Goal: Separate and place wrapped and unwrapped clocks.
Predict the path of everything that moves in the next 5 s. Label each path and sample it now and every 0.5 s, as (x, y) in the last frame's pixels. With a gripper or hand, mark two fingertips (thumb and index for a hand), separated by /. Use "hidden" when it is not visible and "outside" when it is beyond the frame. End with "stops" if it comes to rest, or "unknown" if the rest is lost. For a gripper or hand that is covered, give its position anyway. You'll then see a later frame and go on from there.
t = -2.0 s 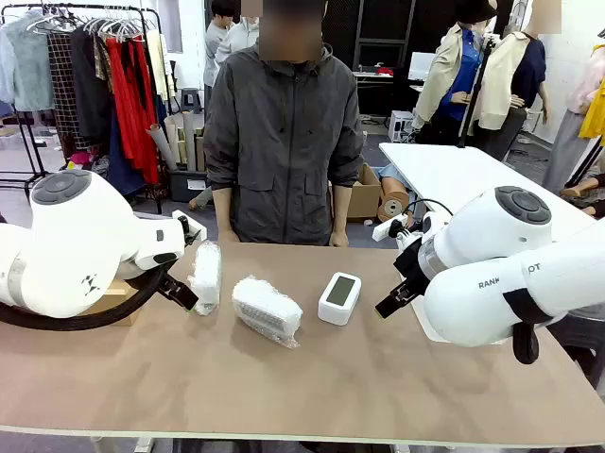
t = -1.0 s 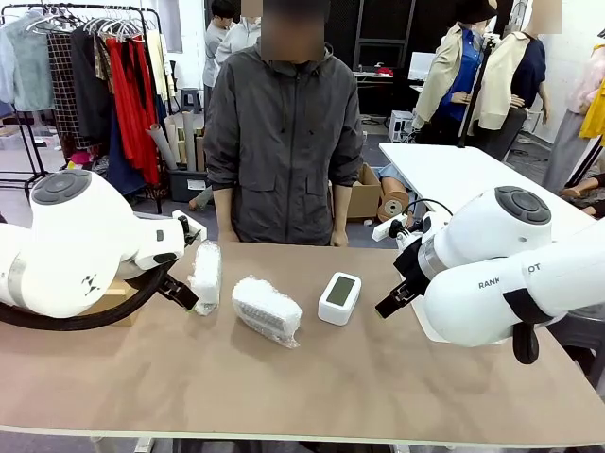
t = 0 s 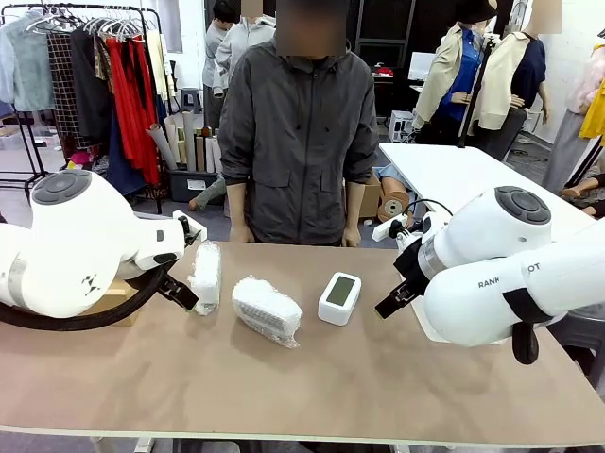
hand on the left: (253, 243)/(245, 251) (259, 244)/(251, 252) (260, 245)/(253, 253) (261, 245)/(253, 253) (261, 245)/(253, 253) (261, 245)/(253, 253) (261, 245)/(253, 253) (261, 245)/(253, 253) (260, 245)/(252, 253) (255, 244)/(245, 250) (245, 238)/(232, 244)
hand on the right: (343, 246)/(350, 254) (349, 247)/(355, 255) (353, 249)/(360, 257) stops
robot's left gripper: (190, 308)/(160, 288) (196, 323)/(171, 299) (184, 285)/(175, 254) (181, 251)/(177, 219) (186, 255)/(184, 224) (172, 223)/(180, 199) (162, 206)/(172, 186) (148, 193)/(159, 173) (139, 198)/(150, 180) stops
robot's right gripper: (408, 292)/(379, 313) (390, 304)/(362, 320) (377, 271)/(358, 281) (374, 240)/(358, 247) (371, 242)/(355, 250) (371, 222)/(360, 233) (373, 188)/(369, 201) (392, 175)/(392, 188) (407, 175)/(411, 190) (414, 174)/(420, 188) (413, 175)/(419, 190)

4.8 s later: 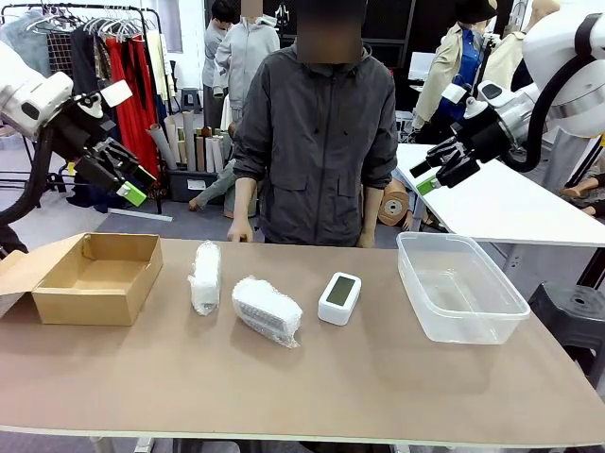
hand on the left: (249, 242)/(235, 245) (241, 233)/(227, 241) (233, 224)/(219, 237) (229, 219)/(215, 234) (228, 217)/(215, 231) (231, 214)/(219, 229) (229, 212)/(217, 226) (230, 213)/(219, 228) (231, 212)/(220, 227) stops
robot's left gripper: (141, 201)/(152, 183) (141, 201)/(152, 183) (141, 201)/(152, 183) (141, 201)/(152, 183) (141, 201)/(152, 183) (141, 201)/(152, 183) (141, 201)/(152, 183) (152, 204)/(152, 187) (172, 221)/(155, 201) (187, 245)/(167, 225) (186, 243)/(165, 224)

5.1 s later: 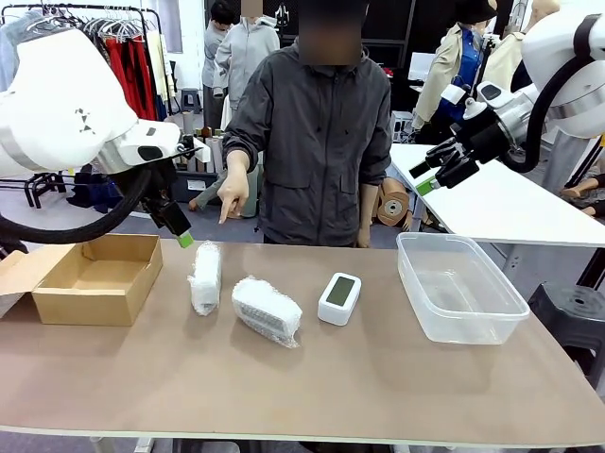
bubble-wrapped clock: (206, 277) (206, 277) (206, 277) (206, 277) (206, 277) (206, 277) (206, 275) (205, 265) (203, 254) (203, 240) (205, 215)
hand on the left: (233, 209)/(220, 224) (234, 208)/(222, 222) (234, 208)/(222, 220) (235, 211)/(225, 223) (236, 213)/(227, 225) (238, 216)/(229, 228) (234, 221)/(226, 232) outside outside outside outside
hand on the right: (356, 246)/(361, 254) (355, 245)/(360, 253) (353, 244)/(358, 251) (347, 244)/(352, 250) (342, 243)/(346, 249) (337, 244)/(343, 249) (335, 245)/(341, 250) (335, 245)/(340, 251) (334, 246)/(339, 251) (334, 246)/(338, 252) outside
robot's left gripper: (186, 243)/(165, 224) (191, 255)/(151, 241) (223, 257)/(182, 255) (229, 255)/(192, 251) (228, 259)/(190, 256) (227, 262)/(189, 260) (227, 272)/(190, 273) (222, 277)/(193, 278) (216, 271)/(195, 272) (215, 229)/(193, 228) (223, 186)/(201, 184)

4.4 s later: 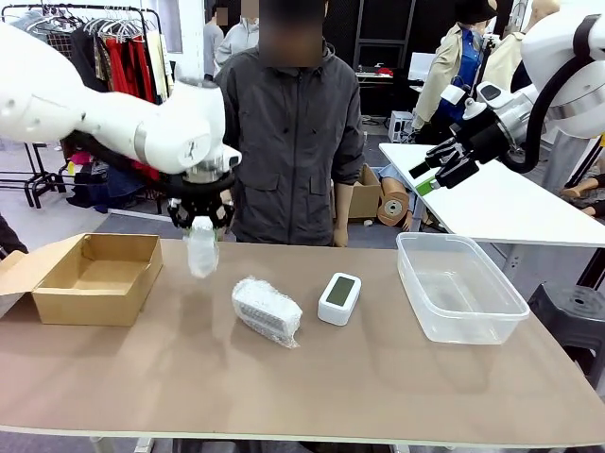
bubble-wrapped clock: (202, 245) (205, 220) (207, 195) (210, 170) (210, 171) (210, 172) (210, 172) (206, 170) (189, 151) (139, 143) (104, 174)
robot's left gripper: (214, 239)/(193, 239) (222, 194)/(199, 192) (226, 168)/(203, 167) (226, 164)/(203, 163) (226, 167)/(203, 165) (226, 167)/(203, 165) (226, 167)/(203, 165) (225, 167)/(202, 165) (205, 146)/(182, 141) (159, 137)/(135, 130) (121, 169)/(98, 160)

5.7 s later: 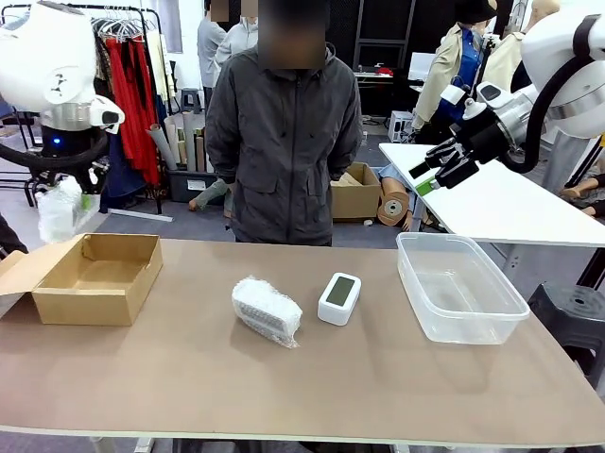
bubble-wrapped clock: (66, 210) (73, 215) (73, 218) (76, 229) (82, 245) (88, 262) (81, 268) (77, 272) (77, 275) (77, 273) (79, 270)
robot's left gripper: (83, 206)/(58, 200) (91, 211)/(65, 208) (90, 212)/(64, 209) (91, 235)/(67, 230) (96, 250)/(73, 245) (103, 260)/(81, 255) (93, 264)/(71, 259) (89, 270)/(68, 265) (90, 274)/(68, 269) (94, 274)/(63, 266) (98, 262)/(59, 253)

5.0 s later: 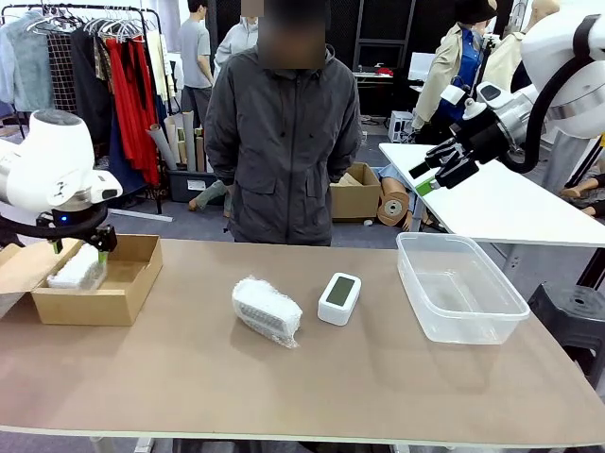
robot's left gripper: (98, 262)/(59, 253) (105, 246)/(64, 240) (103, 244)/(62, 238) (103, 244)/(62, 238) (107, 245)/(70, 236) (134, 231)/(114, 226) (135, 198)/(139, 196) (136, 177)/(149, 165) (137, 179)/(150, 167) (139, 185)/(148, 167) (140, 196)/(152, 175)

